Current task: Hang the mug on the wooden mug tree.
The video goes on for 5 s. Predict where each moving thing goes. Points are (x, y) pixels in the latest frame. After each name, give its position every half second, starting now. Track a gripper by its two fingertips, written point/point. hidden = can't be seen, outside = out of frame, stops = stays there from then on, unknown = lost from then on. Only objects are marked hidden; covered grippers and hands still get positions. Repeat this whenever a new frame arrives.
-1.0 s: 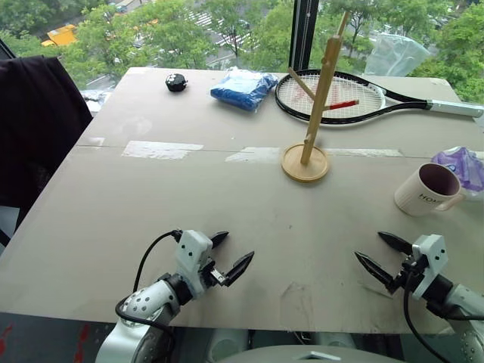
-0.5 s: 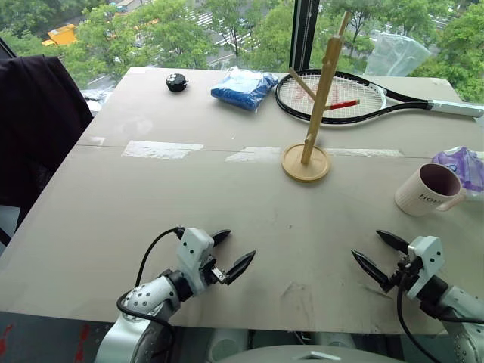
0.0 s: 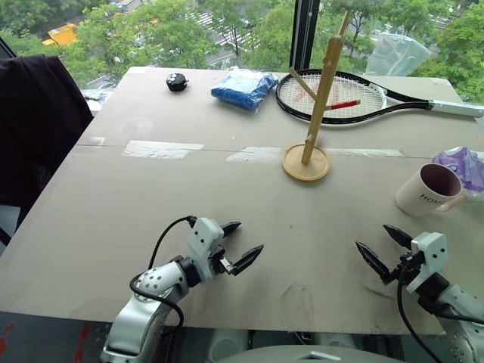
pale pink mug: (430, 190) (427, 189) (424, 186) (425, 194) (420, 197) (418, 196) (419, 192) (383, 162) (368, 143) (355, 132) (343, 126)
left gripper: (241, 222)/(263, 245) (278, 196)/(296, 230) (290, 194)/(306, 234) (294, 191)/(309, 233) (300, 189)/(314, 231) (302, 190)/(314, 232) (302, 188)/(315, 231) (293, 164)/(312, 202) (280, 141)/(308, 171) (278, 134)/(311, 161) (275, 127)/(312, 152)
right gripper: (355, 241)/(383, 225) (419, 222)/(455, 218) (440, 193)/(474, 190) (436, 198)/(449, 192) (430, 202)/(439, 197) (427, 201)/(435, 196) (424, 200)/(433, 195) (393, 162)/(399, 157) (377, 132)/(382, 126) (359, 111)/(363, 105) (341, 97)/(345, 91)

